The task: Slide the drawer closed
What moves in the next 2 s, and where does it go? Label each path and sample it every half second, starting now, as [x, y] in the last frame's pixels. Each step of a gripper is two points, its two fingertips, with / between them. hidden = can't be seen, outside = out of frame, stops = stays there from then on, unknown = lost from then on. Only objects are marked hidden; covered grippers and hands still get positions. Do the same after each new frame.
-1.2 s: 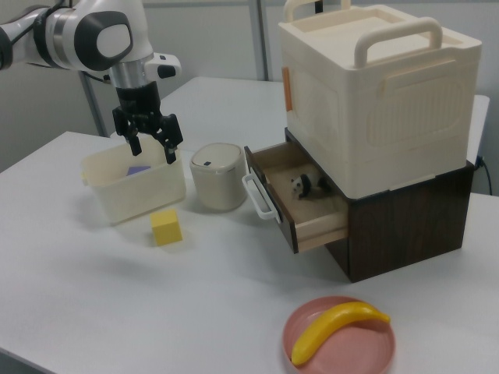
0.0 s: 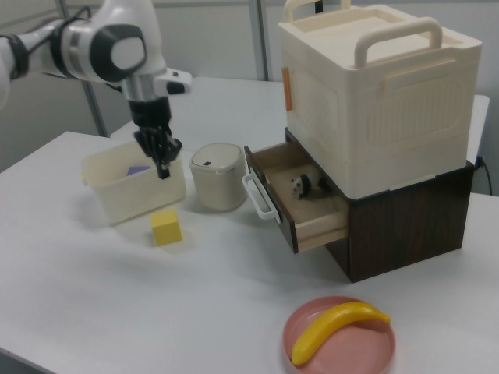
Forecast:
wooden drawer with white handle: [295, 195] [295, 195] [305, 192] [321, 187] [337, 182]
black robot gripper: [161, 177]/[165, 178] [207, 189]/[209, 191] [238, 189]/[241, 191] [260, 181]/[263, 183] [283, 173]/[286, 175]

